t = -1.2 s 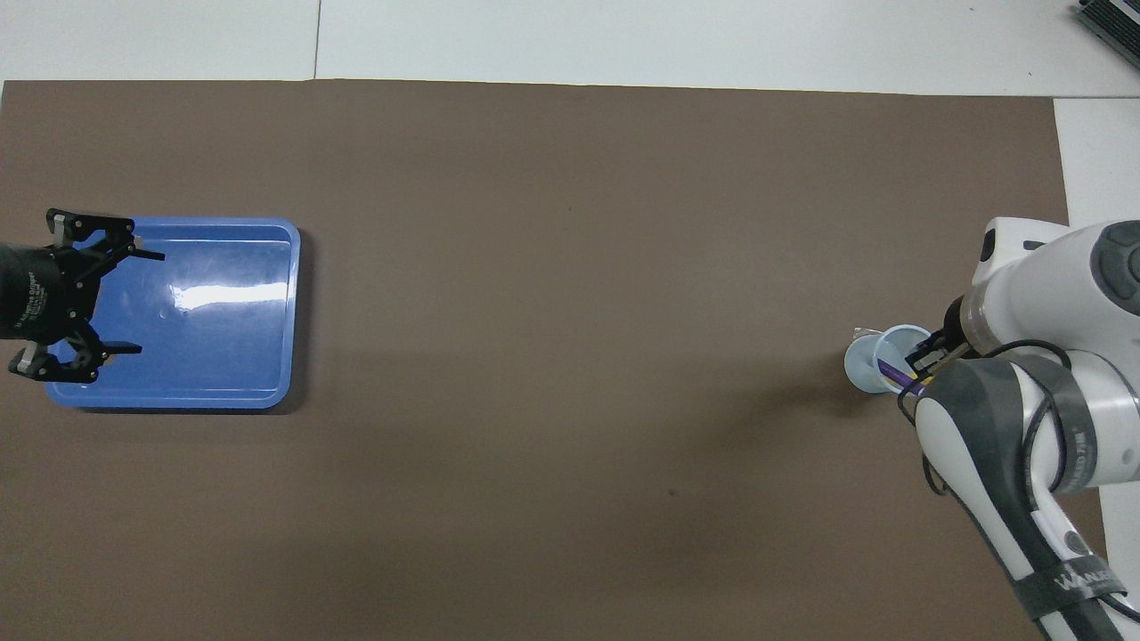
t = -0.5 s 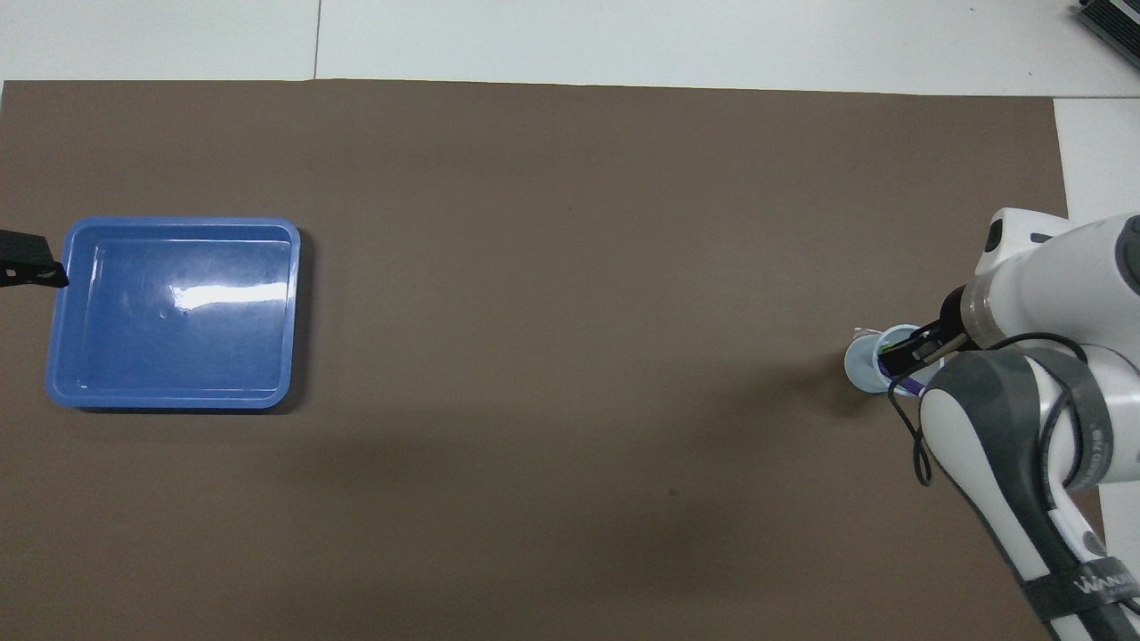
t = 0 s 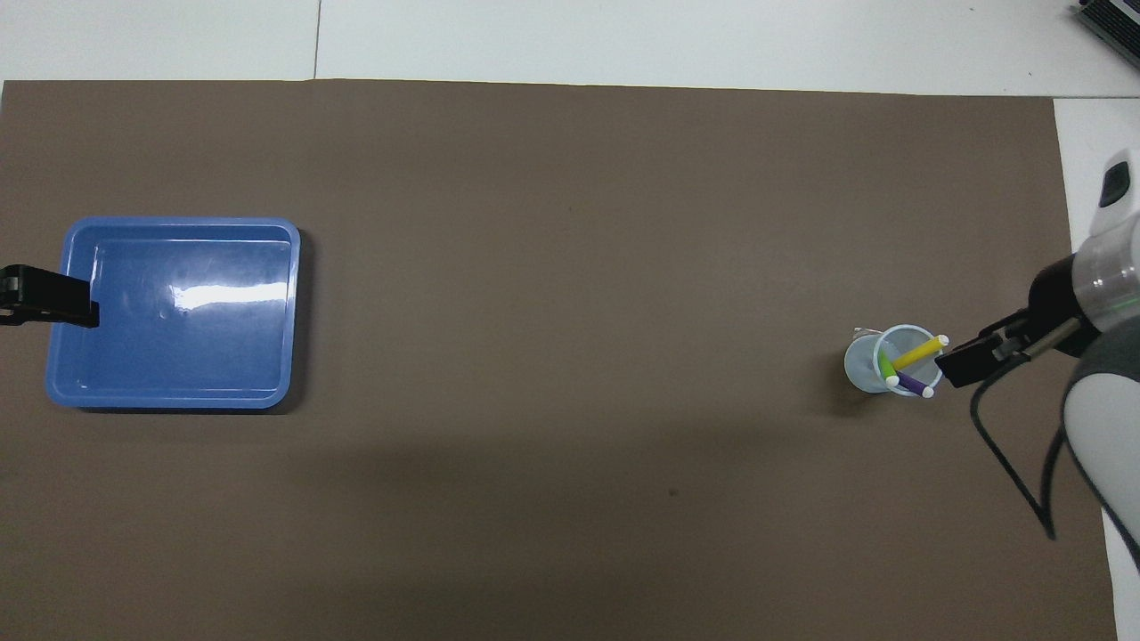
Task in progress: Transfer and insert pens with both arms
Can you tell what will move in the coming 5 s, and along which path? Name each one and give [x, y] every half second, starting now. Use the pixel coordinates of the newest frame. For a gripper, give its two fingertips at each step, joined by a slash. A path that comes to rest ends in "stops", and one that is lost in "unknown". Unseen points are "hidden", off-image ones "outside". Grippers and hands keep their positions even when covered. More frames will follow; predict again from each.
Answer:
robot's left gripper: [81, 314]/outside [105, 330]/[0, 341] [108, 323]/[5, 334] [109, 310]/[9, 324] [104, 309]/[3, 323] stops
robot's right gripper: [1030, 322]/[950, 367] [1028, 313]/[940, 350] [997, 311]/[908, 342] [1013, 320]/[923, 347] [1060, 317]/[967, 338] [1077, 320]/[984, 337] [1106, 334]/[1010, 349] [1106, 326]/[1009, 339] [1086, 328]/[989, 329] [1086, 327]/[989, 329] [1128, 330]/[1023, 332]

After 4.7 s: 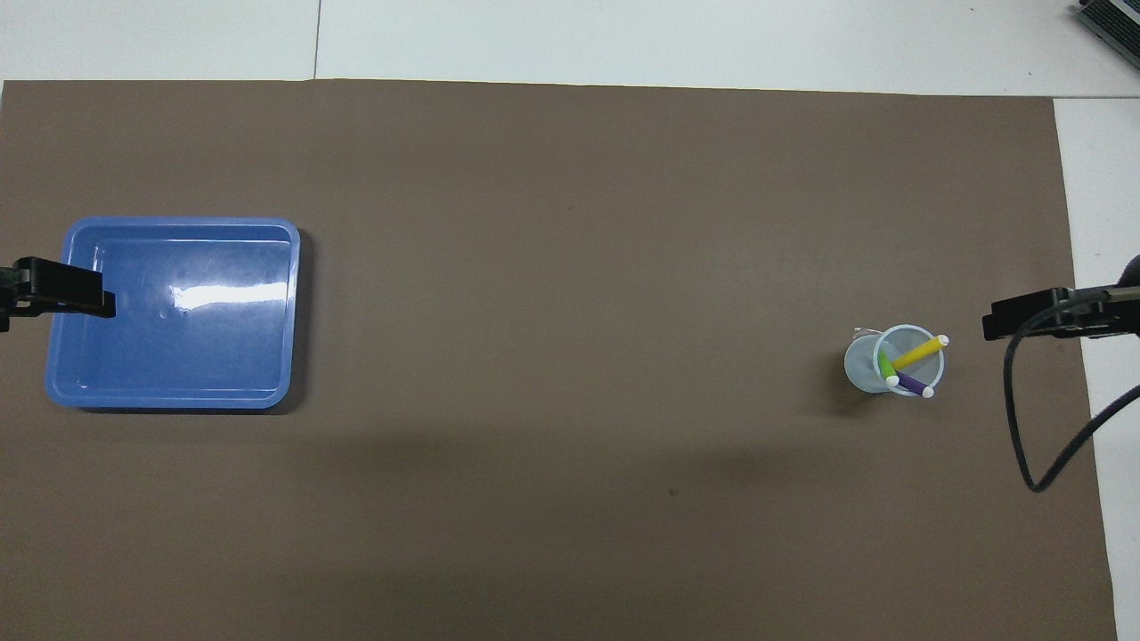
robot's right gripper: [1091, 326]/[993, 327] [1126, 336]/[1022, 337] [1094, 338]/[1000, 336] [1111, 318]/[1016, 315] [1094, 329]/[998, 330] outside/[1061, 355] outside/[1043, 346] [1069, 267]/[974, 283] [1075, 261]/[979, 274] stops

